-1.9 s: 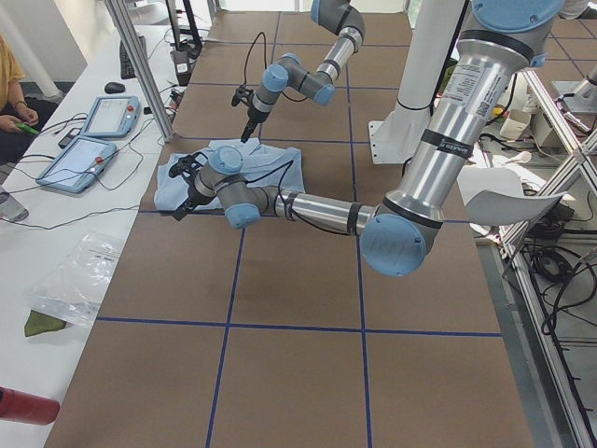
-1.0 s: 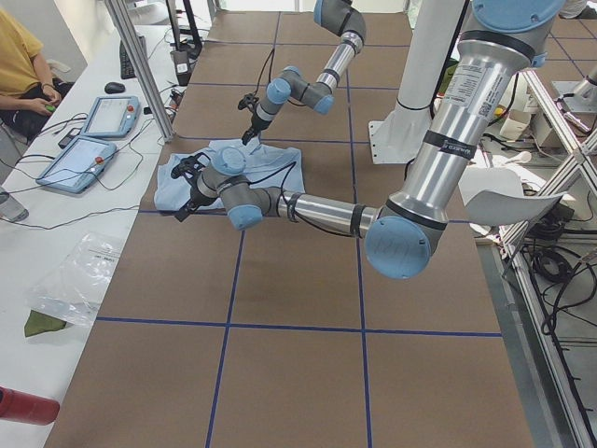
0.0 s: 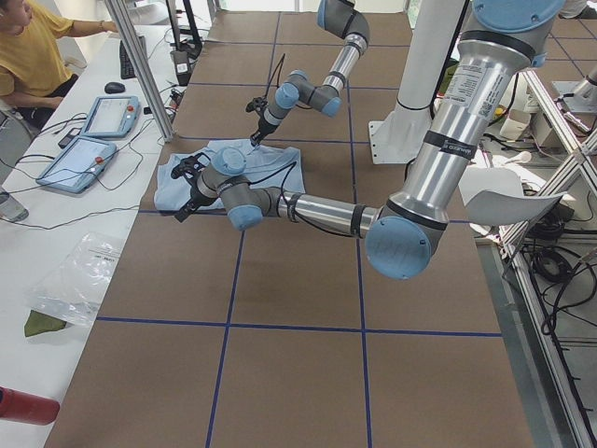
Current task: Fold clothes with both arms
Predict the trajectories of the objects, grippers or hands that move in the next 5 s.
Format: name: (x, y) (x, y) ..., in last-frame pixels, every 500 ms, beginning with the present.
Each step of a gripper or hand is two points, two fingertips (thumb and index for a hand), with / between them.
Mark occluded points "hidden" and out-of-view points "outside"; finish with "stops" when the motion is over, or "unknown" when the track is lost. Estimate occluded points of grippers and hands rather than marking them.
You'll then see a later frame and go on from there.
light blue shirt: (230, 176) (241, 165) (251, 154) (261, 144) stops
hand on the right: (115, 29)/(120, 29) (115, 31)/(121, 31) (115, 34)/(122, 34) (116, 35)/(122, 35) (116, 35)/(122, 35) (88, 30)/(89, 27) (55, 24)/(50, 17) (33, 21)/(25, 11) (32, 21)/(23, 12) (30, 21)/(22, 13) (38, 32)/(32, 26)
robot's right gripper: (253, 146)/(258, 142) (258, 138)/(258, 138) (273, 116)/(273, 116) (283, 104)/(283, 104) (274, 113)/(278, 105) (259, 130)/(265, 114) (258, 138)/(261, 121) (259, 139)/(262, 121) (262, 136)/(263, 117) (262, 118)/(261, 99) (266, 97)/(263, 78)

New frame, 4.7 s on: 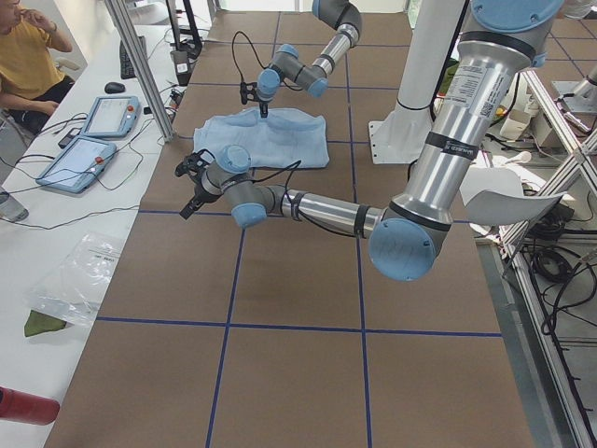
hand on the left: (56, 104)/(58, 110) (52, 92)/(54, 99) (47, 80)/(50, 89) (43, 69)/(46, 78) (53, 69)/(57, 79) (57, 70)/(60, 80) (55, 72)/(58, 82) (57, 70)/(60, 80) stops
hand on the right: (30, 21)/(21, 13) (44, 40)/(39, 36) (57, 59)/(57, 58) (71, 78)/(75, 81) stops
robot's left gripper: (185, 216)/(203, 199) (189, 211)/(206, 193) (232, 188)/(243, 167) (284, 169)/(288, 148) (315, 166)/(314, 148) (319, 170)/(317, 156) (322, 168)/(320, 155) (323, 167)/(321, 156) (322, 167)/(321, 158) (321, 161)/(321, 161) (321, 159)/(321, 159)
robot's right gripper: (264, 110)/(262, 91) (266, 91)/(264, 73) (275, 85)/(274, 73) (285, 84)/(286, 78) (287, 86)/(288, 79) (287, 87)/(289, 80) (287, 87)/(289, 80) (287, 87)/(289, 80) (287, 87)/(289, 80) (290, 92)/(294, 86) (307, 110)/(316, 106)

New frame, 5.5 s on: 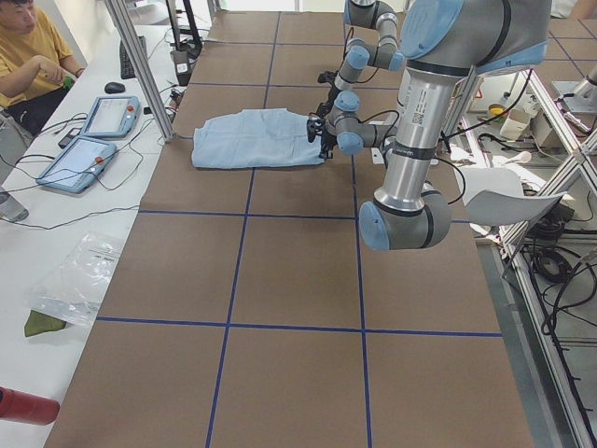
light blue shirt: (262, 140) (262, 140) (262, 140) (262, 140) (262, 140) (271, 138) (281, 136) (286, 135) (283, 136) stops
hand on the left: (60, 69)/(63, 79) (60, 69)/(63, 79) (59, 70)/(62, 80) (58, 71)/(61, 80) (57, 72)/(60, 81) (55, 73)/(58, 82) (53, 74)/(56, 83) (52, 75)/(55, 84) (50, 76)/(53, 85) stops
robot's left gripper: (321, 157)/(321, 157) (321, 156)/(321, 156) (321, 155)/(321, 155) (321, 155)/(321, 155) (321, 155)/(321, 155) (322, 146)/(322, 145) (332, 119)/(332, 119) (341, 110)/(341, 109) (311, 118)/(311, 118) (270, 128)/(270, 128) (252, 147)/(252, 147)
robot's right gripper: (318, 123)/(329, 120) (317, 131)/(328, 128) (316, 133)/(327, 129) (316, 133)/(326, 129) (318, 132)/(319, 131) (318, 127)/(318, 127) (334, 106)/(334, 106) (343, 89)/(343, 89) (314, 92)/(314, 92) (282, 102)/(282, 102) (264, 115)/(264, 115)

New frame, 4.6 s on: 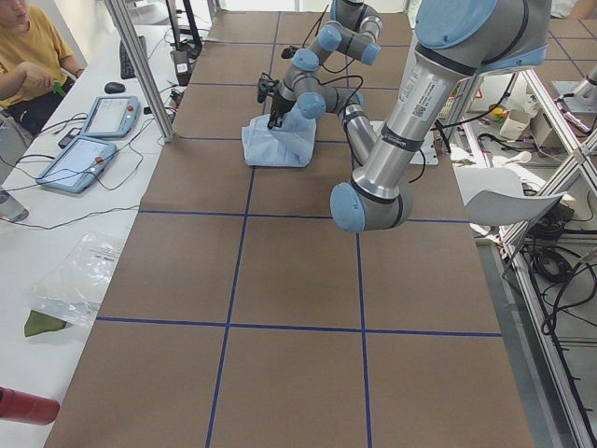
green-handled stick: (59, 89) (58, 89) (57, 89) (58, 89) (59, 88) (60, 88) (60, 88) (57, 89) (49, 94) (40, 98) (38, 97)
hand on the left: (48, 77)/(51, 86) (47, 77)/(50, 87) (46, 78)/(49, 87) (47, 78)/(49, 87) (48, 76)/(51, 85) (49, 76)/(51, 85) (49, 76)/(51, 85) (45, 77)/(48, 87) (37, 83)/(38, 91) (28, 88)/(28, 96) (25, 88)/(24, 95)
robot's left gripper: (266, 130)/(266, 130) (250, 149)/(250, 149) (245, 156)/(247, 145) (241, 162)/(249, 145) (239, 164)/(248, 147) (238, 163)/(247, 146) (238, 161)/(247, 144) (244, 157)/(253, 140) (267, 153)/(278, 137) (258, 178)/(275, 163) (253, 224)/(273, 204)
robot's right gripper: (279, 104)/(279, 103) (262, 116)/(263, 116) (251, 120)/(258, 114) (253, 122)/(262, 112) (268, 136)/(276, 124) (268, 138)/(274, 123) (241, 126)/(248, 111) (231, 117)/(238, 103) (245, 82)/(249, 69) (267, 40)/(266, 27) (285, 18)/(281, 6)

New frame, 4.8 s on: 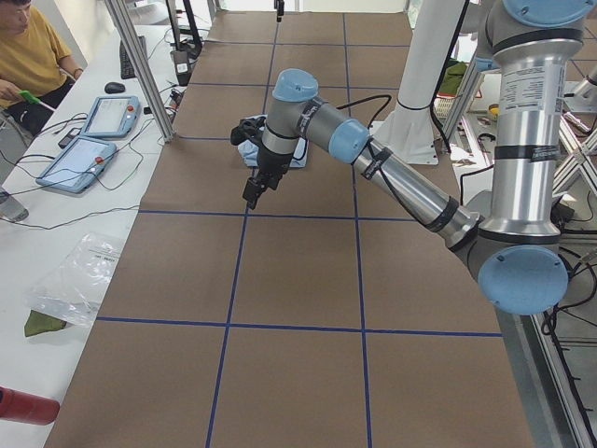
green-handled stick: (35, 101) (45, 89) (54, 77) hidden hidden hidden hidden hidden hidden hidden hidden
hand on the left: (21, 91)/(21, 99) (33, 78)/(34, 86) (43, 68)/(46, 76) (45, 88)/(46, 97) (47, 109)/(46, 117) (50, 116)/(49, 124) (54, 113)/(54, 120) (57, 110)/(58, 116) (59, 106)/(60, 112) (61, 102)/(62, 108) (62, 101)/(63, 107)
hand on the right: (74, 77)/(76, 80) (62, 70)/(65, 77) (51, 64)/(56, 74) (64, 62)/(68, 70) (77, 60)/(80, 67) (85, 58)/(88, 63) stops
robot's left gripper: (251, 208)/(271, 191) (259, 260)/(275, 235) (273, 296)/(284, 266) (291, 323)/(299, 289) (305, 326)/(309, 289) (302, 324)/(307, 289) (297, 320)/(303, 285) stops
robot's right gripper: (279, 23)/(277, 11) (298, 14)/(295, 5) (310, 15)/(307, 7) (311, 15)/(309, 7) (312, 14)/(311, 6) (314, 14)/(313, 7) (316, 16)/(315, 8) (316, 17)/(316, 9) (316, 16)/(315, 8) (315, 13)/(314, 4) (316, 11)/(314, 2)

